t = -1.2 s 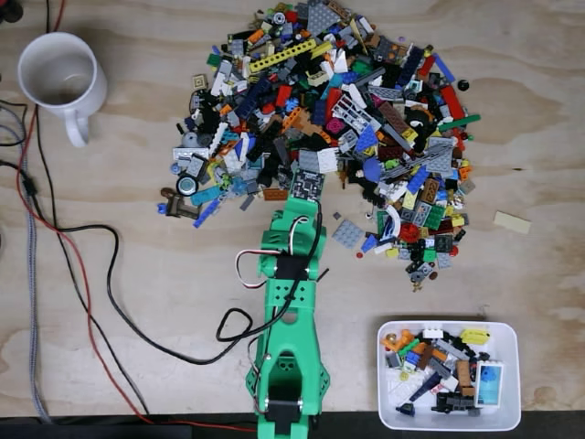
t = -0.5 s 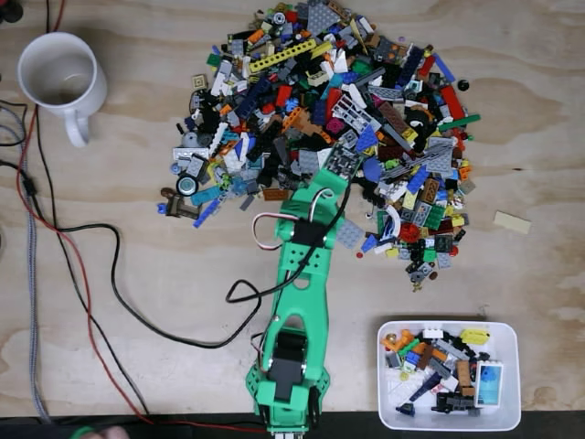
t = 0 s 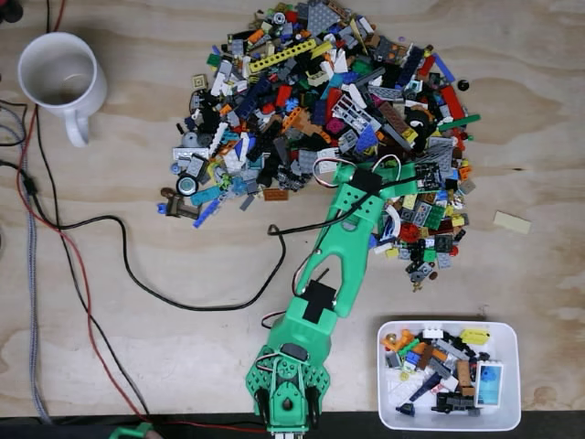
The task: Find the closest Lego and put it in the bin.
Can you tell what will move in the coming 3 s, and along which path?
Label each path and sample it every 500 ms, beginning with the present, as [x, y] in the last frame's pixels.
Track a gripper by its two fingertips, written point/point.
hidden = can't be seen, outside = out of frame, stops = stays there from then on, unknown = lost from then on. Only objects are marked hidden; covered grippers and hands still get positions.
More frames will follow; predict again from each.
gripper: [350, 207]/[364, 206] [359, 213]/[373, 215] [361, 211]/[365, 211] [439, 254]/[444, 254] [456, 364]/[463, 366] [448, 307]/[448, 307] [339, 214]/[339, 214]

